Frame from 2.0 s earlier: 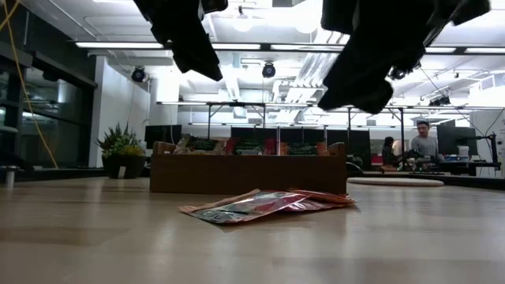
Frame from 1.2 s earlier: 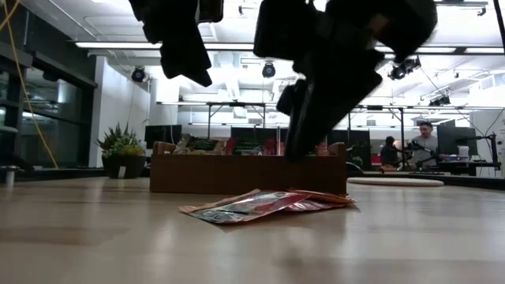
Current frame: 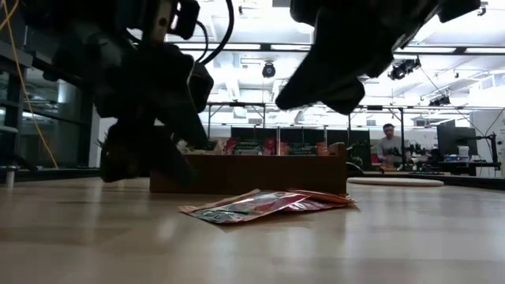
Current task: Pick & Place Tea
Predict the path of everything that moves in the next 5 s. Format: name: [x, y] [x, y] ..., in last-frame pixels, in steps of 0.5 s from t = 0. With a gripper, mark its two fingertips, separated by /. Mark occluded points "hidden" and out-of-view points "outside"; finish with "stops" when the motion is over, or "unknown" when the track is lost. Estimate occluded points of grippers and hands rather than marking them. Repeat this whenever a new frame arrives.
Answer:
orange tea packet: [243, 206] [243, 205] [239, 202] [234, 201] [232, 201] [229, 201] [228, 198] [211, 159] [202, 48] [227, 25] [241, 31]
robot's left gripper: [193, 180]/[205, 149] [176, 201]/[187, 174] [175, 205]/[185, 181] [181, 187]/[189, 155] [179, 192]/[189, 159] [176, 205]/[187, 178] [188, 194]/[188, 194] [181, 138]/[181, 138] [148, 35]/[148, 35] [212, 17]/[212, 17] [216, 25]/[216, 25]
robot's right gripper: [277, 104]/[277, 104] [283, 172]/[283, 172] [290, 233]/[290, 233] [288, 234]/[288, 234] [282, 230]/[282, 230] [275, 225]/[275, 225] [272, 223]/[272, 223] [256, 124]/[256, 124] outside outside outside/[264, 8]

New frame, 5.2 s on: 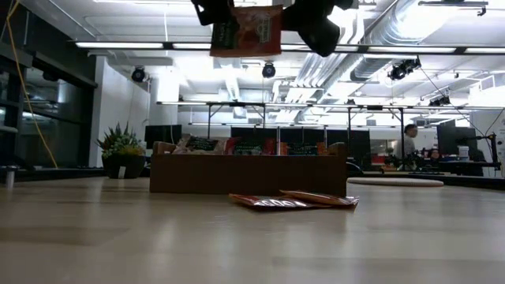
robot's left gripper: [225, 22]/[225, 22] [227, 17]/[227, 17] [224, 17]/[224, 17] outside outside outside outside outside outside outside outside
robot's right gripper: outside/[261, 23] [260, 18]/[261, 28] [257, 0]/[257, 0] outside outside outside outside outside outside outside outside

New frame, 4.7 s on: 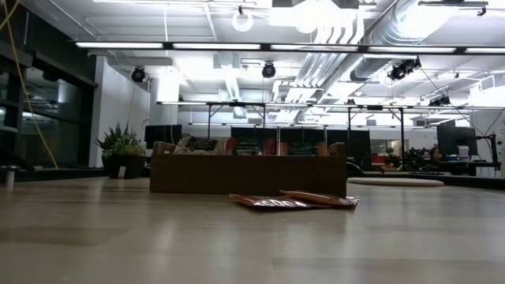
orange tea packet: hidden hidden hidden hidden hidden hidden hidden hidden hidden [302, 0] [310, 13]

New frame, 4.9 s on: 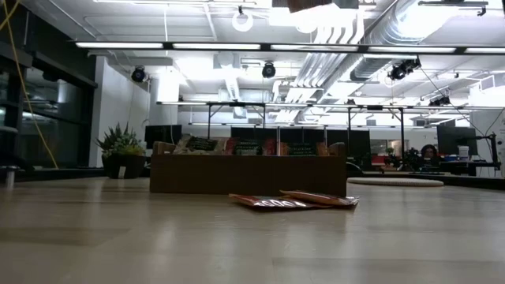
orange tea packet: [309, 2] [312, 61] [309, 111] [307, 132] [306, 145] [304, 151] [303, 158] stops
robot's left gripper: outside [171, 16]/outside [175, 27]/[176, 8] [178, 25]/[180, 5] [178, 25]/[179, 5] [178, 25]/[179, 6] [177, 23]/[178, 0] [202, 40]/[201, 10] [230, 84]/[230, 52] [263, 111]/[265, 84] [313, 155]/[323, 142]
robot's right gripper: outside [311, 43]/[311, 43] [307, 93]/[307, 93] [306, 113]/[306, 113] [304, 133]/[304, 133] [304, 131]/[304, 133] [294, 111]/[295, 119] [318, 68]/[320, 81] [349, 66]/[351, 82] [361, 77]/[363, 100] [368, 83]/[369, 104]

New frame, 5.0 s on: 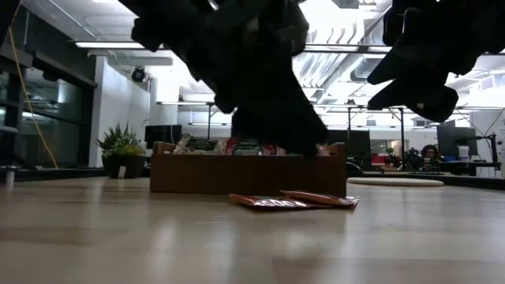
robot's left gripper: [313, 155]/[323, 142] [303, 186]/[318, 175] [297, 199]/[313, 187] [289, 211]/[306, 203] [287, 215]/[303, 206] stops
robot's right gripper: [368, 83]/[369, 104] [371, 87]/[371, 108] [375, 92]/[378, 113] [362, 135]/[373, 160] [326, 165]/[343, 189] [340, 182]/[360, 204] [364, 198]/[388, 217] [338, 188]/[357, 205] [306, 187]/[325, 205] [340, 201]/[363, 220] [340, 205]/[354, 216]

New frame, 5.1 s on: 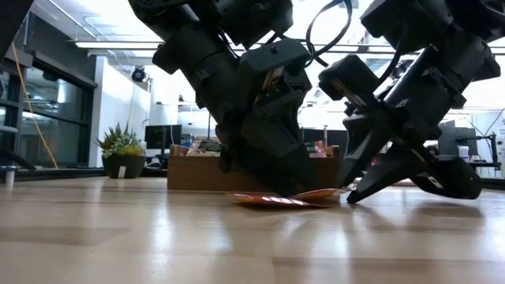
orange tea packet: [311, 194] [317, 197] [322, 161] [316, 107] [308, 109] [303, 129] [301, 143] [301, 148] [301, 154] stops
robot's left gripper: [286, 216]/[302, 206] [286, 217]/[301, 205] [278, 183]/[293, 161] [271, 146]/[284, 119] [278, 118]/[290, 91] [260, 109]/[271, 86] [260, 107]/[272, 84] [261, 108]/[272, 84] [259, 109]/[270, 87] [254, 113]/[265, 91] [239, 121]/[248, 101]
robot's right gripper: [339, 206]/[350, 214] [339, 204]/[339, 205] [339, 159]/[339, 159] [329, 85]/[329, 85] [318, 99]/[318, 99] [310, 113]/[310, 113] [306, 134]/[306, 134] [311, 141]/[311, 141] [311, 140]/[312, 141] [307, 123]/[313, 128] [315, 49]/[317, 60]

